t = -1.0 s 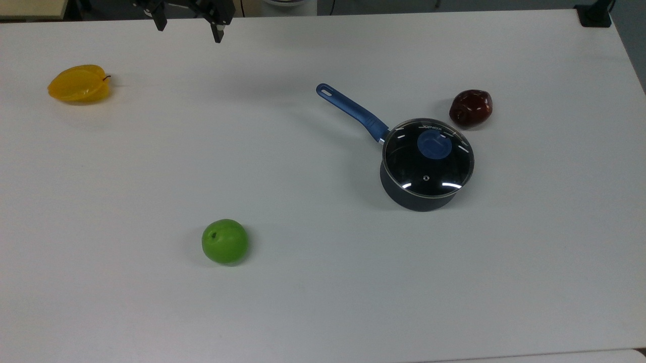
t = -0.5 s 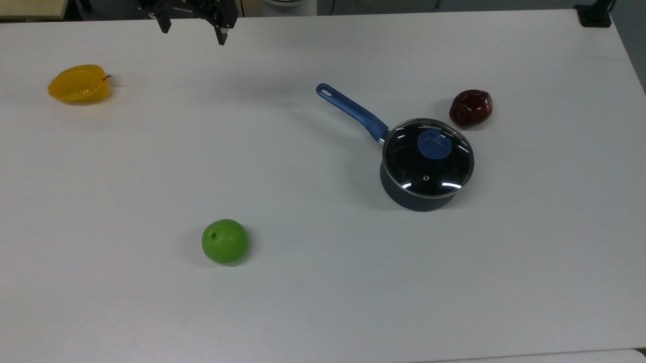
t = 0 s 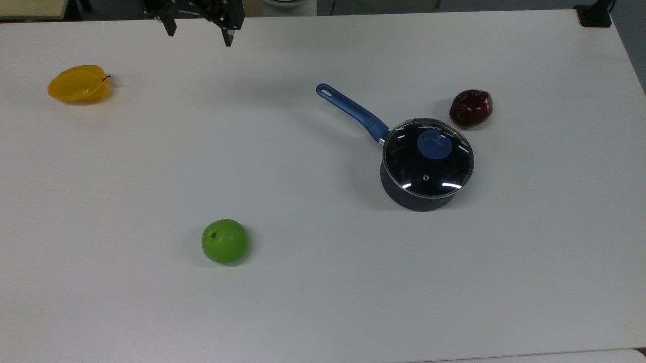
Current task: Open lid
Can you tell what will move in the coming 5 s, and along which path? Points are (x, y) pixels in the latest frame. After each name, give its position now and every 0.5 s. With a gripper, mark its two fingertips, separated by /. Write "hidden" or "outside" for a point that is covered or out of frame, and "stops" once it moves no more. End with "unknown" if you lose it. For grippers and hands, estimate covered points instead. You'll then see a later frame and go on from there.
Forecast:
gripper: (176, 34)/(228, 43) (240, 10)/(295, 7) outside (323, 21)/(373, 5) (361, 52)/(407, 34) (385, 93)/(426, 77) (401, 118)/(441, 102) (406, 142)/(445, 126) (422, 149)/(457, 133) (427, 155)/(461, 140) (432, 155)/(460, 142)

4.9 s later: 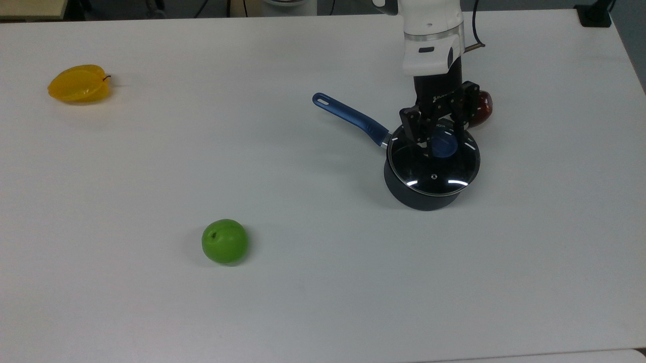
glass lid with blue knob: (434, 156) (436, 155) (437, 155) (440, 154) (437, 153) (396, 163) (333, 173) (277, 177) (265, 176) stops
gripper: (431, 155)/(459, 143) (433, 155)/(461, 142) (434, 154)/(462, 142) (438, 152)/(466, 139) (434, 152)/(463, 139) (391, 160)/(423, 149) (306, 174)/(341, 169) (260, 172)/(293, 171) (247, 172)/(279, 171) (245, 176)/(276, 175) (238, 174)/(276, 174)

